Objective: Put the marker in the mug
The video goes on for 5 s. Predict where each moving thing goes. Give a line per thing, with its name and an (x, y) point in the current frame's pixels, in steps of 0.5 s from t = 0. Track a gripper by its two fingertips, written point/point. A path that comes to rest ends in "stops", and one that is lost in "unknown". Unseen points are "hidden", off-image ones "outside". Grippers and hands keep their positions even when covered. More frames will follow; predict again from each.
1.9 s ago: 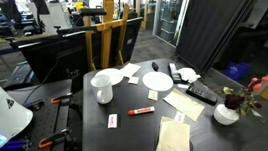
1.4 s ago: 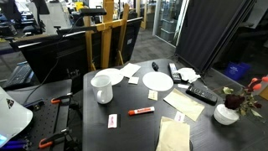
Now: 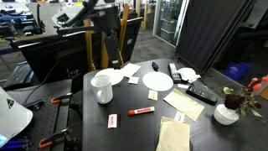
red and white marker: (141, 111) (141, 111) (141, 111) (141, 111) (141, 111) (141, 111) (141, 111) (141, 111) (142, 112) (144, 109) (145, 98)
gripper: (118, 67)/(116, 56) (127, 84)/(125, 71) (132, 95)/(130, 81) (135, 95)/(132, 80) (143, 101)/(139, 87) (147, 107)/(143, 92) (152, 116)/(147, 100) (156, 117)/(151, 105) (157, 114)/(155, 110) (158, 111)/(156, 108) (162, 98)/(160, 95)

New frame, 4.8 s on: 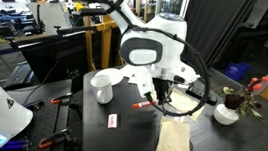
red and white marker: (146, 104) (143, 89) (139, 79) (135, 70) (133, 68) (132, 69) (130, 67) (128, 63) (125, 59) (118, 54) (112, 51)
gripper: (161, 104)/(159, 101) (161, 89)/(159, 86) (156, 74)/(154, 71) (153, 68)/(151, 65) (152, 68)/(150, 66) (148, 68)/(146, 65) (142, 62)/(139, 59) (137, 55)/(134, 53) (132, 50)/(128, 48) (122, 44)/(118, 42) (112, 38)/(108, 36)

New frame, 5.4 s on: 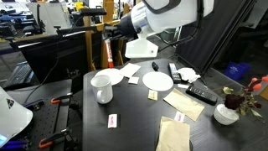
red and white marker: (108, 52) (105, 54) (102, 57) (100, 60) (99, 63) (98, 68) (99, 72) (100, 79) (100, 87) stops
gripper: (108, 39)/(104, 39) (103, 40)/(99, 40) (100, 42)/(97, 43) (99, 45)/(95, 46) (98, 49)/(94, 49) (98, 53)/(94, 54) (98, 58)/(95, 59) (102, 60)/(93, 62) (106, 55)/(92, 58) (106, 43)/(90, 43) (106, 33)/(88, 32)

